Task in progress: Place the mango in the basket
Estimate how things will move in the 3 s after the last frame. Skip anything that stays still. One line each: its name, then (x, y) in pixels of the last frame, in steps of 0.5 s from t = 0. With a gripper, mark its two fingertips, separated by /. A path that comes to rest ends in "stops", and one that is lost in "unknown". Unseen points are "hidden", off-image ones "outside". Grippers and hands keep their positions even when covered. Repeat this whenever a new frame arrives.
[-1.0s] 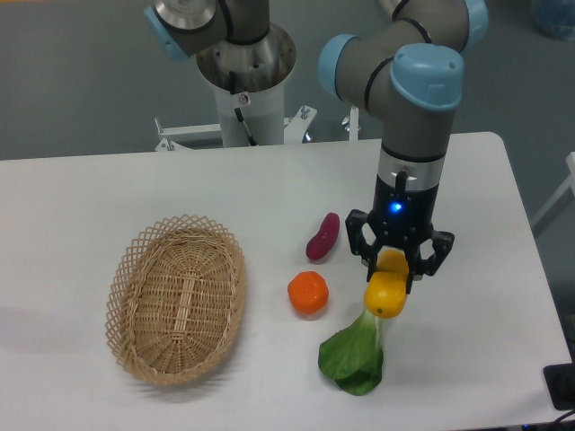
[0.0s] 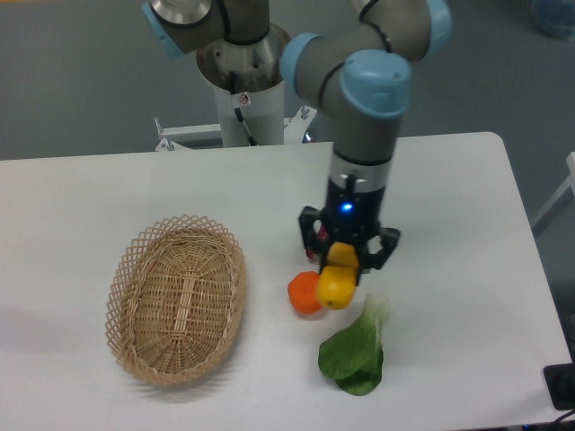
yellow mango: (338, 276) (250, 293) (194, 302) (181, 304) (185, 303) stops
gripper: (358, 280)/(330, 271) (267, 296)/(241, 290) (204, 301)/(179, 294) (194, 305)/(170, 296) (215, 308)/(171, 291) (245, 317)/(195, 303) (310, 291)/(257, 275)

